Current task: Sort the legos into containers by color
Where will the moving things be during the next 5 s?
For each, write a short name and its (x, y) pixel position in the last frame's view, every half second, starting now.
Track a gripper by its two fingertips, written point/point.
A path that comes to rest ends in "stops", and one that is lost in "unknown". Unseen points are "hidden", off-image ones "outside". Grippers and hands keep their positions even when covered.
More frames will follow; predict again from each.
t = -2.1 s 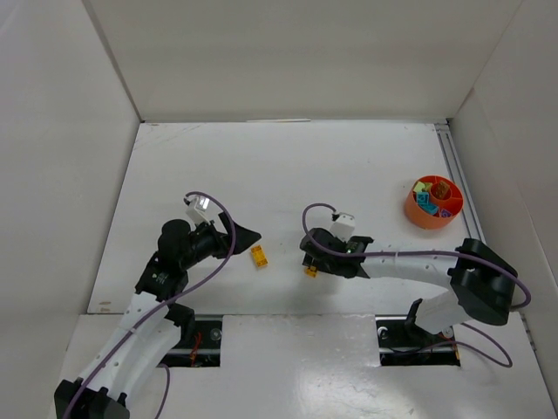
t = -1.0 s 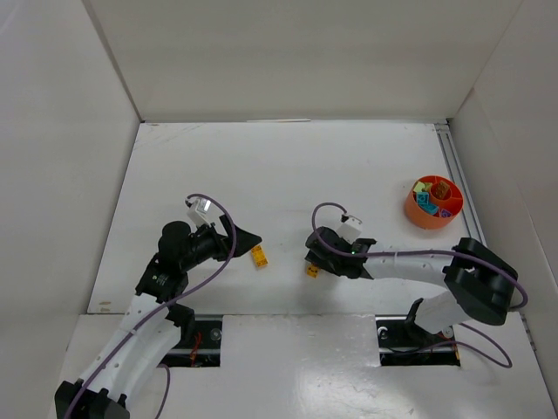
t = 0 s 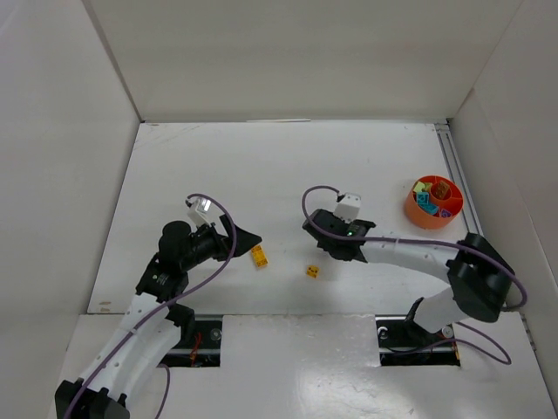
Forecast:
robot's left gripper: (241, 241)/(260, 237) (241, 238)/(260, 234) (245, 232)/(264, 227) (246, 228)/(265, 224) (245, 226)/(264, 223) (245, 227)/(265, 224) (245, 226)/(264, 223) (245, 226)/(265, 223) (240, 234)/(261, 227) (231, 246)/(253, 235) (229, 250)/(251, 237)
robot's right gripper: (327, 237)/(337, 240) (429, 194)/(440, 199) (447, 198)/(459, 201) (460, 196)/(472, 200) (453, 194)/(464, 197) (450, 199)/(460, 202) (448, 198)/(460, 201) (448, 194)/(463, 198) (420, 198)/(442, 199) (308, 280)/(317, 260) (308, 281)/(318, 262)

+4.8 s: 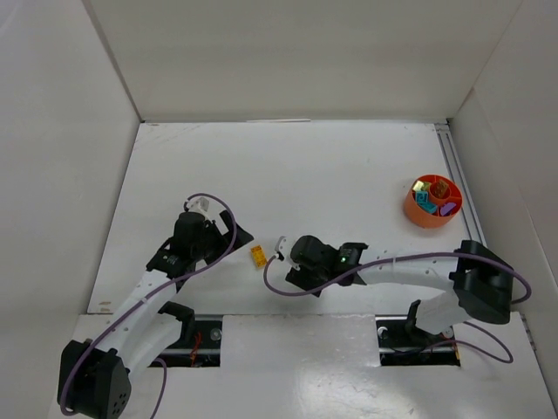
robot's left gripper: (229, 249)/(251, 237) (228, 250)/(251, 237) (228, 251)/(251, 238) (230, 239)/(254, 227) (241, 202)/(266, 192) (240, 196)/(266, 188) (239, 197)/(265, 188) (239, 197)/(265, 188) (238, 198)/(264, 188) (236, 196)/(262, 187) (219, 202)/(246, 191)
robot's right gripper: (307, 285)/(316, 266) (309, 282)/(318, 265) (312, 269)/(316, 263) (355, 208)/(361, 205) (436, 173)/(444, 174) (456, 177)/(463, 178) (458, 176)/(466, 177) (453, 179)/(460, 180) (448, 179)/(461, 181) (455, 167)/(470, 170) (329, 187)/(347, 173)

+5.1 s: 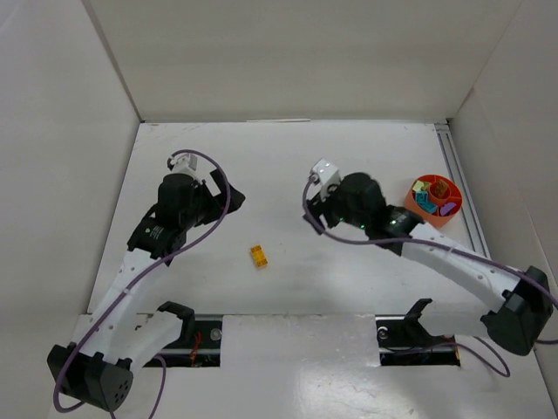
long yellow lego brick: (259, 256) hidden hidden hidden hidden hidden hidden hidden hidden hidden (443, 183)
robot's left gripper: (216, 207)/(243, 196) (210, 216)/(237, 204) (206, 217)/(233, 206) (208, 217)/(236, 206) (220, 207)/(247, 197) (225, 181)/(252, 171) stops
robot's right gripper: (303, 215)/(319, 198) (248, 260)/(266, 246) (249, 256)/(263, 248) (269, 232)/(278, 228) (424, 152)/(435, 153) (447, 172)/(458, 174) (453, 175)/(463, 177) (448, 178)/(459, 179) (445, 177)/(455, 177) (443, 178)/(458, 179) (442, 172)/(457, 172)

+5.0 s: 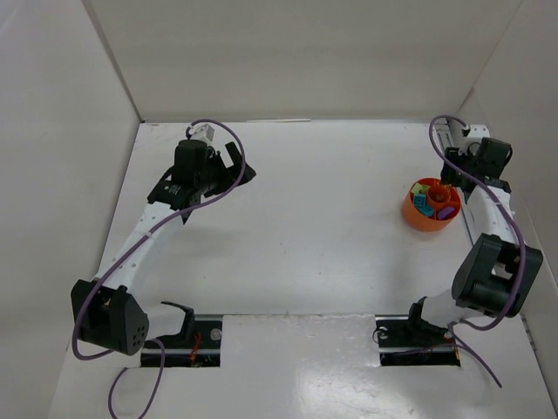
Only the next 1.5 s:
robot's left gripper: (227, 182)/(254, 172) (225, 181)/(252, 172) (203, 192)/(232, 183) (192, 215)/(222, 205)
robot's right gripper: (442, 172)/(457, 173) (444, 162)/(470, 162) (398, 176)/(425, 163) (334, 217)/(355, 194)

